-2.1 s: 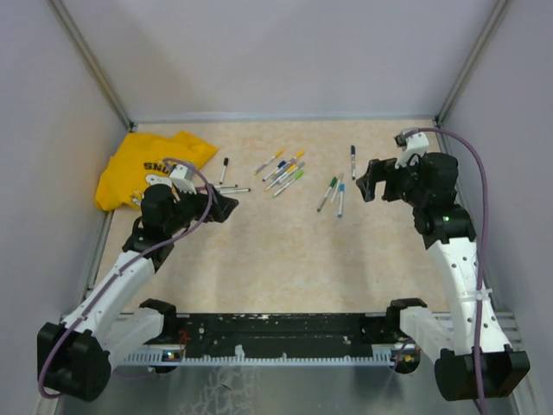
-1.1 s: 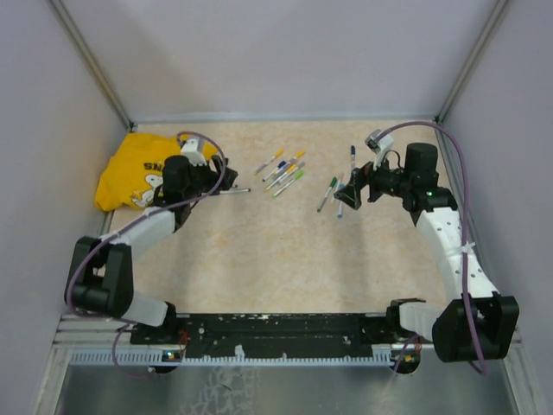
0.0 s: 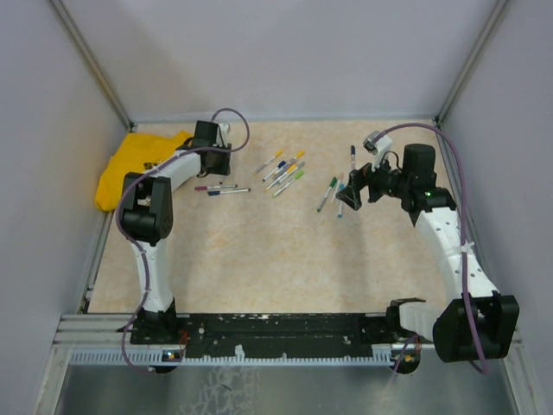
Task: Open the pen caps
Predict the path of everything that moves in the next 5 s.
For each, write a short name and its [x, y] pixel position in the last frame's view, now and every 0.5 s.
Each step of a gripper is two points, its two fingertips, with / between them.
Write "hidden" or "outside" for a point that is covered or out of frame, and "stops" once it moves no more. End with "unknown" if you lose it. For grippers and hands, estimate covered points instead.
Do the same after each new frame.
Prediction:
white barrel of black marker: [224, 173] [224, 173] [224, 173] [223, 166] [234, 183] [245, 204] [250, 211] [254, 218] [257, 220] stops
black marker cap: hidden hidden hidden [226, 145] [237, 167] [246, 187] [249, 195] [251, 202] stops
robot's left gripper: [220, 171]/[228, 172] [220, 172]/[226, 173] [223, 171]/[223, 171] [221, 162]/[221, 162] [233, 179]/[233, 179] [255, 213]/[255, 213] [255, 220]/[255, 220] [254, 218]/[254, 218] stops
robot's right gripper: [336, 195]/[358, 178] [336, 195]/[357, 178] [333, 197]/[352, 181] [325, 206]/[339, 192] [315, 214]/[326, 199] [309, 215]/[318, 200] [302, 222]/[309, 206] [300, 225]/[308, 208] [297, 226]/[306, 209] stops

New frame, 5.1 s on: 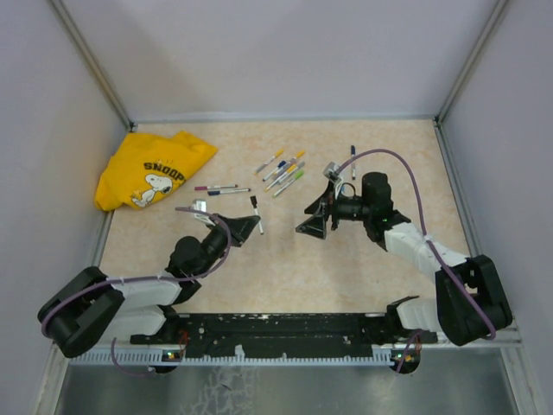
white barrel of black marker: [258, 218] [262, 220] [263, 219] [264, 218] [264, 218] [265, 219] [268, 219] [277, 218] stops
black marker cap: [253, 201] [258, 202] [259, 202] [259, 201] [259, 201] [260, 202] [264, 202] [273, 201] stops
robot's left gripper: [258, 216]/[258, 216] [263, 218]/[263, 218] [264, 217]/[264, 217] [264, 216]/[264, 216] [264, 216]/[264, 216] [264, 217]/[264, 217] [268, 218]/[268, 218] [279, 217]/[279, 217] [281, 218]/[281, 218] [277, 218]/[279, 217] [263, 224]/[274, 227]
robot's right gripper: [296, 228]/[304, 211] [294, 228]/[302, 211] [293, 229]/[301, 213] [293, 230]/[301, 213] [293, 230]/[300, 213] [291, 232]/[299, 215] [284, 233]/[293, 219] [275, 238]/[286, 230] [277, 235]/[281, 232] [277, 234]/[278, 233] [276, 235]/[277, 234]

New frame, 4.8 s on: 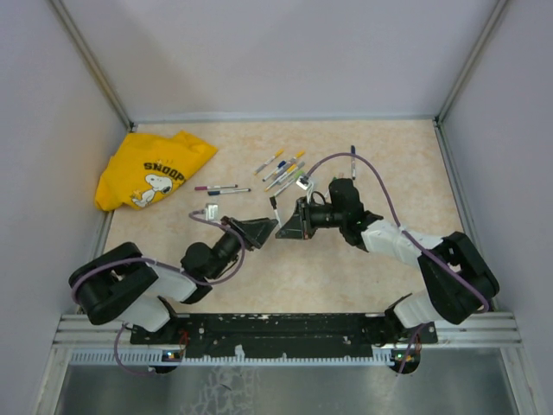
black marker cap: [273, 201] [272, 203] [271, 205] [271, 206] [270, 205] [270, 207] [270, 207] [271, 209] [273, 211] stops
robot's left gripper: [269, 218]/[277, 220] [253, 225]/[266, 232] [241, 215]/[254, 226] [240, 211]/[253, 219] [239, 211]/[247, 217] [241, 210]/[247, 216] [246, 206]/[253, 208] [263, 201]/[271, 201] [272, 204]/[276, 204] [276, 203]/[276, 203] [278, 209]/[278, 209]

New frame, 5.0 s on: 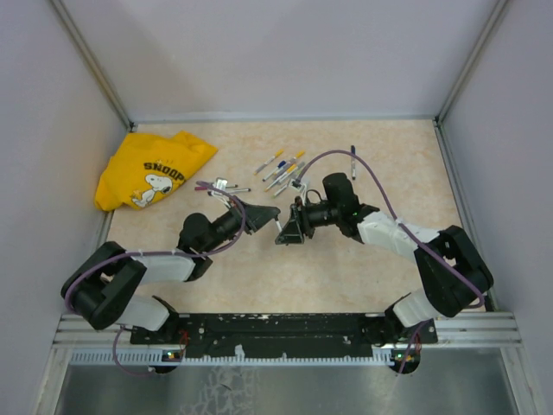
white barrel of black marker: [279, 226] [275, 220] [279, 228] [289, 230] [291, 238] [286, 248] [284, 249] [283, 249] [280, 252] [274, 265] [268, 263]
black marker cap: [276, 214] [267, 206] [230, 184] [224, 211] [221, 235] [214, 250] [211, 254] [211, 251] [212, 249] stops
robot's left gripper: [279, 209]/[279, 209] [266, 197]/[266, 197] [225, 171]/[225, 171] [219, 205]/[219, 205] [223, 227]/[223, 227] [211, 243]/[211, 243] [207, 247]/[208, 247] [208, 244]/[208, 244] stops
robot's right gripper: [275, 241]/[279, 235] [273, 234]/[274, 233] [276, 242]/[277, 241] [293, 238]/[293, 237] [291, 250]/[291, 248] [287, 256]/[287, 255] [286, 256]/[286, 255] [286, 257]/[286, 255] [283, 259]/[284, 258] [278, 273]/[279, 272] [273, 271]/[273, 270]

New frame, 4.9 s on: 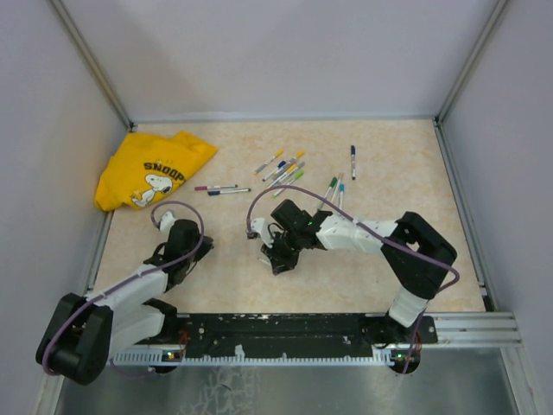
white barrel of black marker: [270, 265] [250, 252] hidden hidden hidden [239, 259] [234, 265] [228, 272] [218, 282] [208, 291] [200, 299]
robot's left gripper: [208, 241]/[209, 240] [209, 238]/[210, 236] [207, 238]/[213, 232] [207, 239]/[213, 232] [203, 246]/[216, 234] [216, 239]/[232, 233] [246, 232]/[254, 242] [279, 245]/[289, 261] [299, 221]/[314, 229] [294, 217]/[304, 222] [246, 241]/[253, 242]
robot's right gripper: [274, 272]/[275, 270] [254, 260]/[255, 259] [245, 258]/[246, 256] [244, 257]/[249, 250] [245, 258]/[251, 249] [266, 223]/[270, 211] [314, 184]/[324, 169] [329, 206]/[344, 188] [334, 201]/[352, 187] [346, 195]/[366, 183] [325, 215]/[336, 200]

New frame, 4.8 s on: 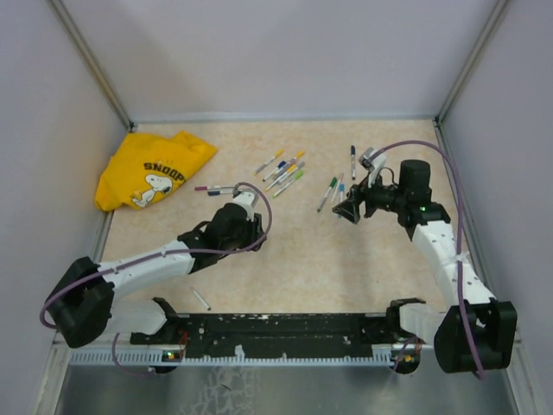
marker with dark green cap: [327, 195] [327, 195] [327, 195] [327, 195] [327, 195] [326, 195] [322, 198] [300, 214] [283, 234] stops
robot's left gripper: [256, 234]/[266, 236] [235, 247]/[240, 247] [271, 218]/[284, 221] [304, 198]/[313, 203] [315, 196]/[326, 201] [318, 201]/[324, 204] [318, 204]/[320, 205] [291, 226]/[291, 227] [273, 249]/[275, 250] [276, 241]/[282, 244] [278, 240]/[283, 242]
robot's right gripper: [333, 208]/[346, 194] [323, 216]/[333, 201] [327, 212]/[340, 198] [339, 204]/[355, 192] [342, 203]/[358, 191] [342, 203]/[358, 191] [341, 203]/[358, 191] [340, 202]/[357, 190] [339, 202]/[355, 190] stops

